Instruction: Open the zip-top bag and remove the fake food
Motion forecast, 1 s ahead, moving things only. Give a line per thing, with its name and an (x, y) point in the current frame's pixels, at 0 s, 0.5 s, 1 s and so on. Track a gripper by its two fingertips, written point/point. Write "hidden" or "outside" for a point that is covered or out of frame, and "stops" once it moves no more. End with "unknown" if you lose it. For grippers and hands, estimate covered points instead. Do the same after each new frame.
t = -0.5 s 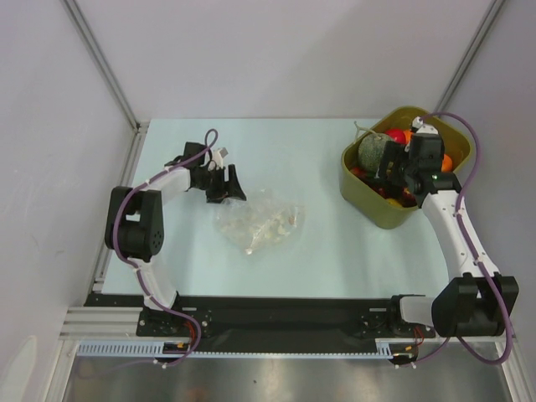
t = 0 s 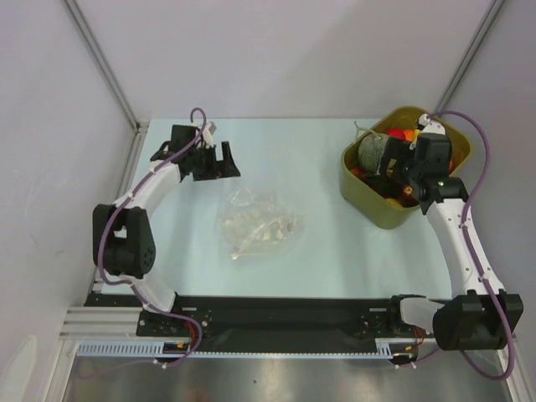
robot's left gripper: (217, 177)/(239, 174) (189, 146)/(216, 142) (182, 151)/(210, 147)
robot's right gripper: (380, 164)/(410, 172) (370, 154)/(400, 159) (369, 151)/(399, 156)

